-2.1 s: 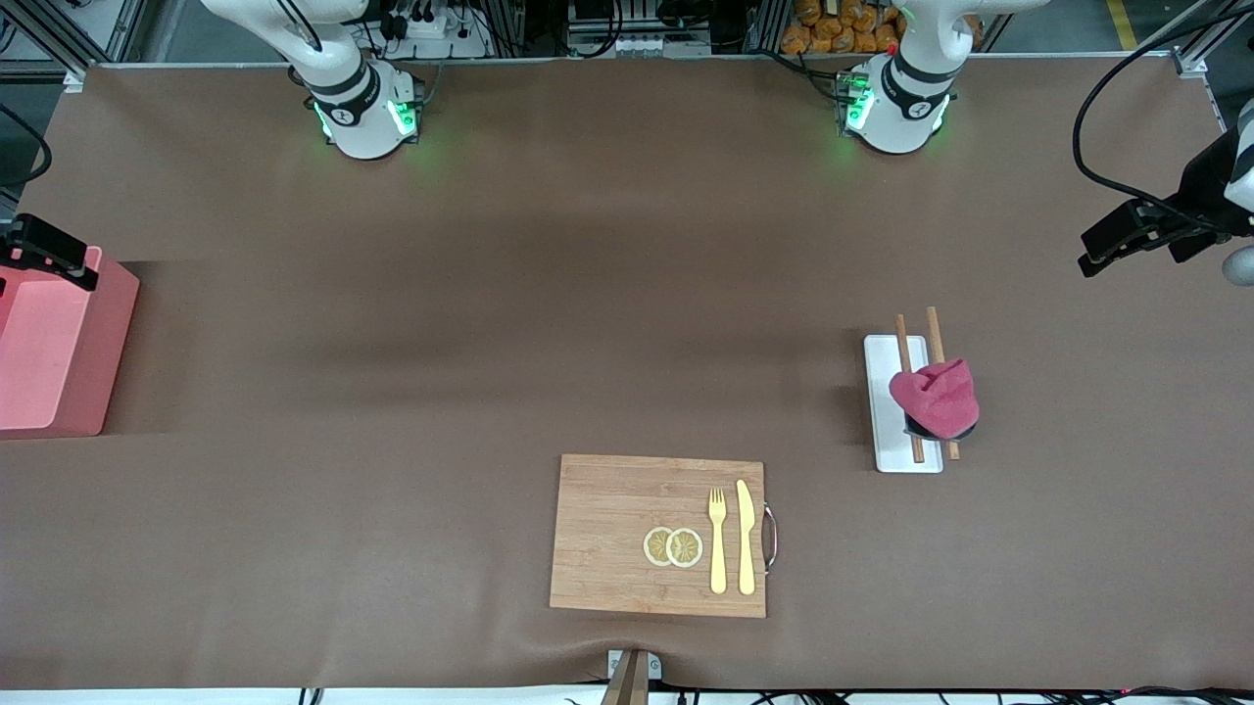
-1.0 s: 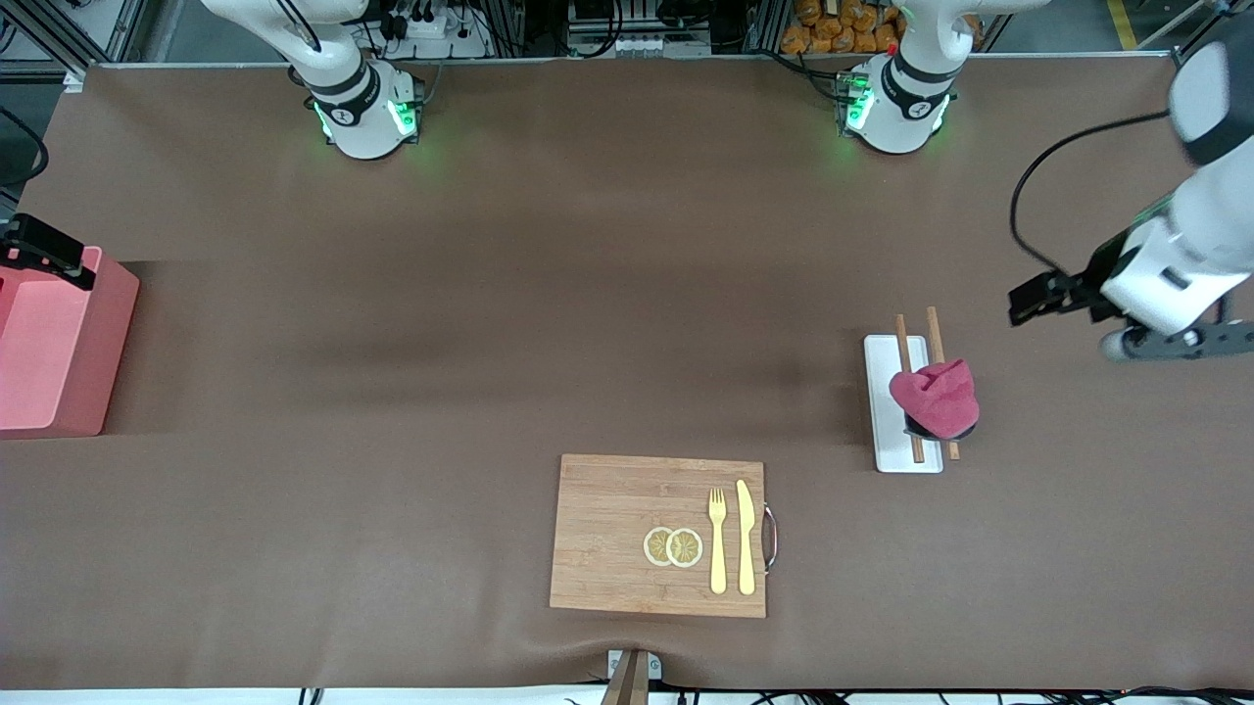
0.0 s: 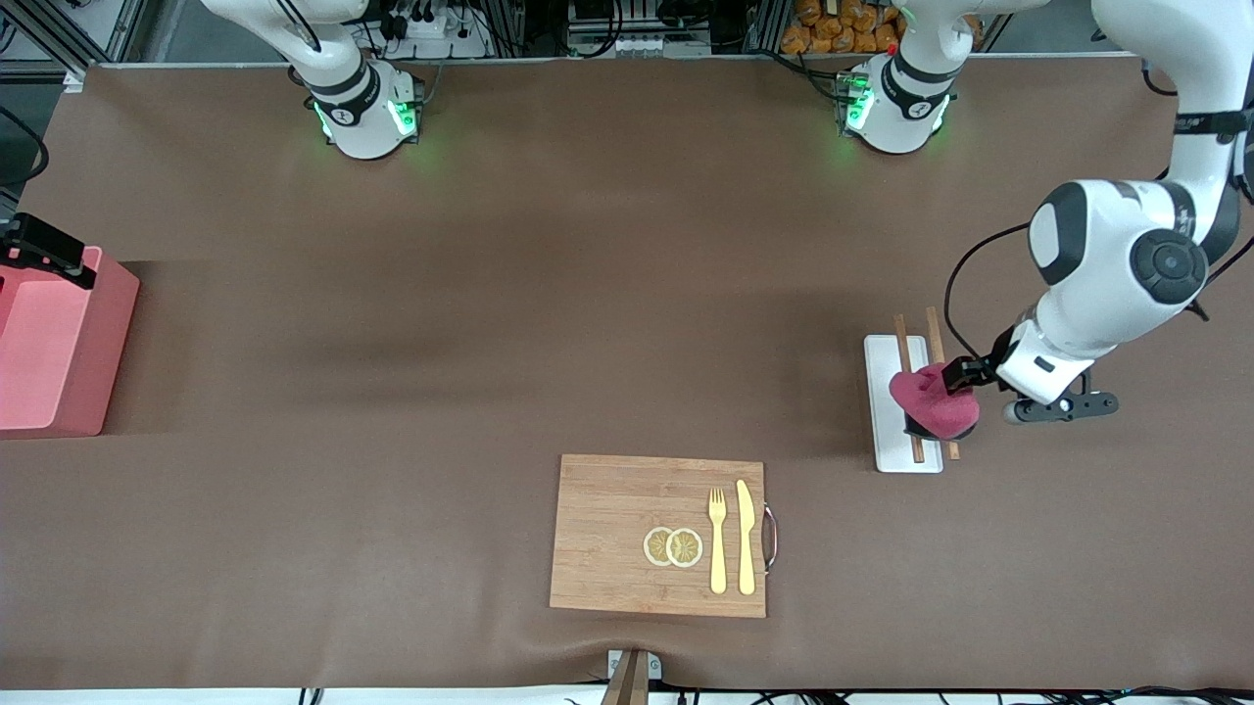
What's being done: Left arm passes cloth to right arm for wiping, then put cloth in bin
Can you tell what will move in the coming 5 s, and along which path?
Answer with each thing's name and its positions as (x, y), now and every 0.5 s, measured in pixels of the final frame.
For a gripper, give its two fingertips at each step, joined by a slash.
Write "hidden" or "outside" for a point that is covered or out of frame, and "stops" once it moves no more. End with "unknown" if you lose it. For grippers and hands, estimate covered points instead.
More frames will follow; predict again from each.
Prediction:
pink and grey cloth: (937, 398) (914, 389) (892, 380) (781, 349) (604, 311) (466, 296) (397, 271) (383, 266) (398, 264) (385, 267) (330, 277)
robot's left gripper: (951, 390)/(1000, 386) (951, 393)/(966, 391) (930, 386)/(933, 386) (794, 326)/(797, 326) (597, 290)/(599, 290) (467, 278)/(469, 278) (408, 255)/(410, 255) (393, 247)/(394, 247) (396, 253)/(397, 252) (391, 255)/(400, 251) (423, 288)/(460, 263)
robot's right gripper: (4, 288)/(90, 282) (4, 288)/(90, 282) (4, 288)/(90, 282) (4, 288)/(89, 282) (53, 317)/(130, 311) (144, 286)/(205, 304) (254, 245)/(291, 296) (345, 242)/(372, 305) (404, 260)/(418, 290) (418, 272)/(419, 275) (330, 281)/(331, 283)

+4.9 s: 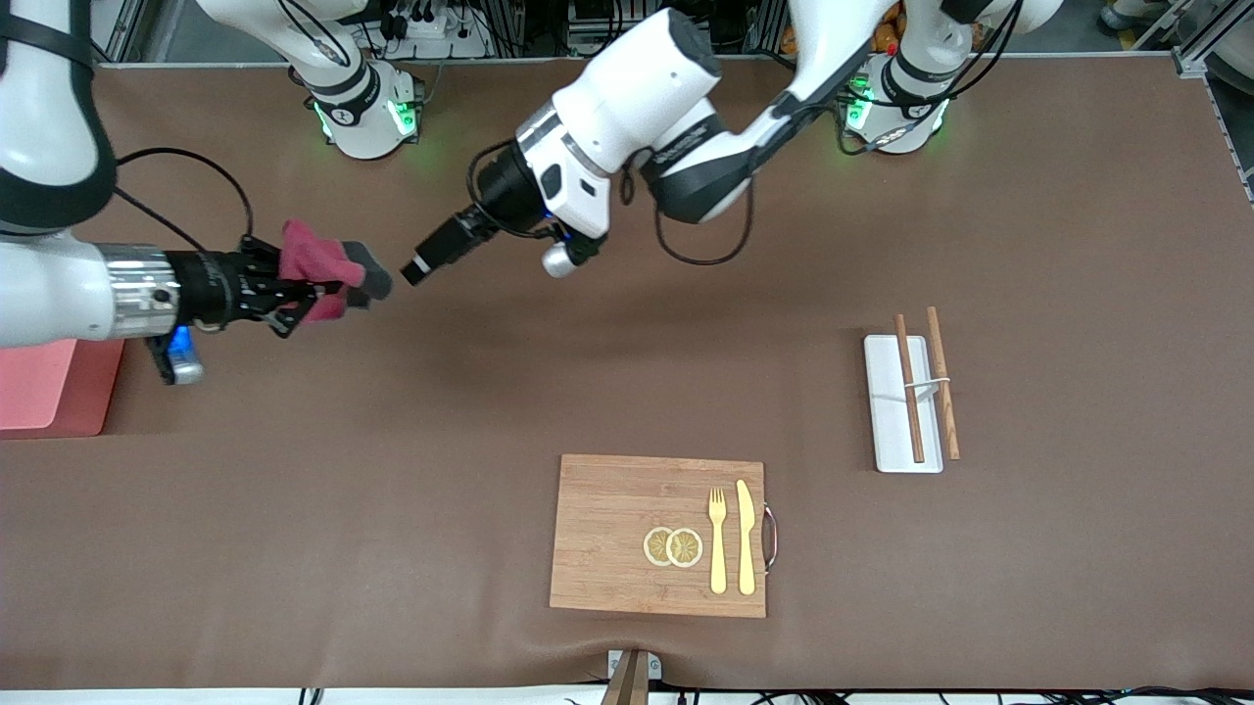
pink and grey cloth: (327, 272) (350, 302) (417, 337) (378, 355) (313, 373) (256, 388) (227, 389) (274, 394) (405, 381) (478, 365) (316, 386)
robot's left gripper: (407, 279)/(440, 258) (585, 333)/(630, 295) (765, 335)/(819, 296) (898, 324)/(975, 305) (978, 302)/(1064, 289) (1074, 289)/(1163, 282) (1061, 280)/(1149, 274) (1066, 270)/(1155, 264) (1062, 268)/(1151, 262) (1055, 261)/(1144, 256) (1056, 257)/(1145, 252)
robot's right gripper: (341, 280)/(342, 282) (356, 309)/(357, 310) (424, 345)/(425, 346) (463, 359)/(464, 360) (366, 387)/(368, 387) (231, 394)/(233, 394) (184, 396)/(186, 396) (282, 403)/(284, 403) (431, 392)/(433, 393) (505, 375)/(507, 375) (327, 397)/(329, 397)

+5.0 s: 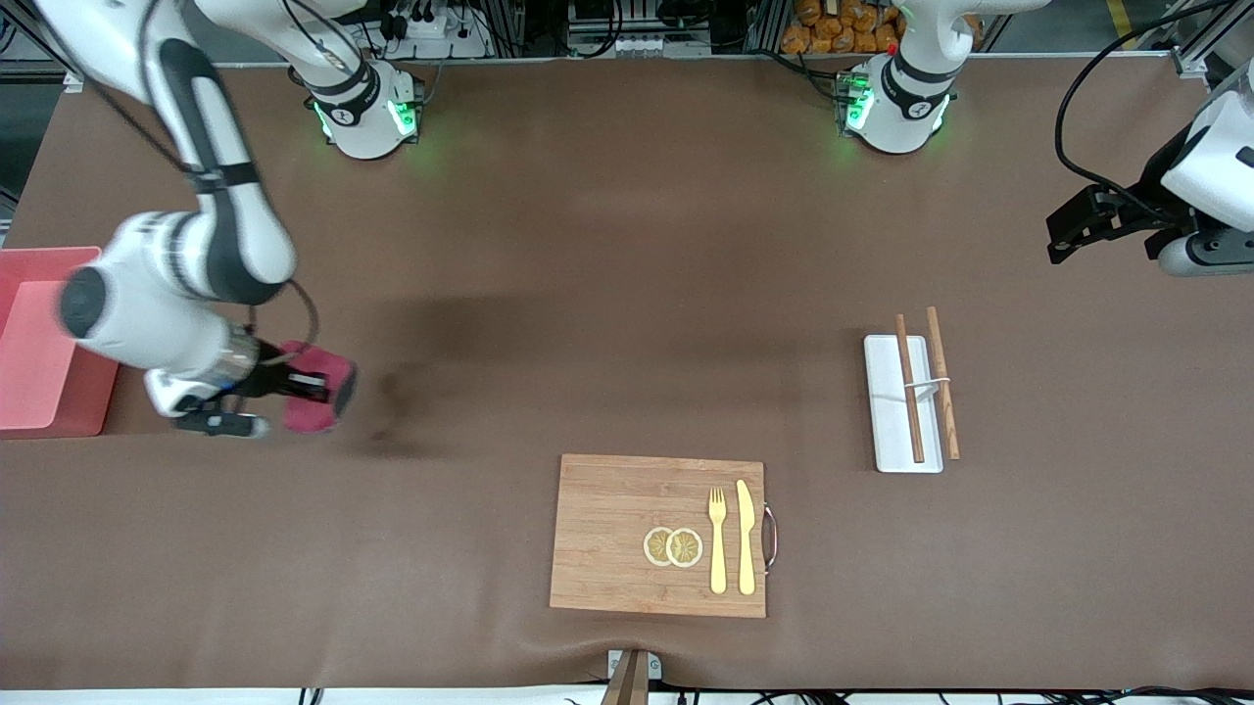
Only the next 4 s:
pink and grey cloth: (316, 386) (104, 363) (12, 353) (19, 357) (37, 362) stops
robot's right gripper: (327, 397)/(329, 397) (107, 376)/(109, 375) outside (6, 360)/(24, 353) outside/(21, 349) outside/(16, 356) (62, 377)/(120, 367) (128, 336)/(190, 345) (107, 273)/(170, 285)

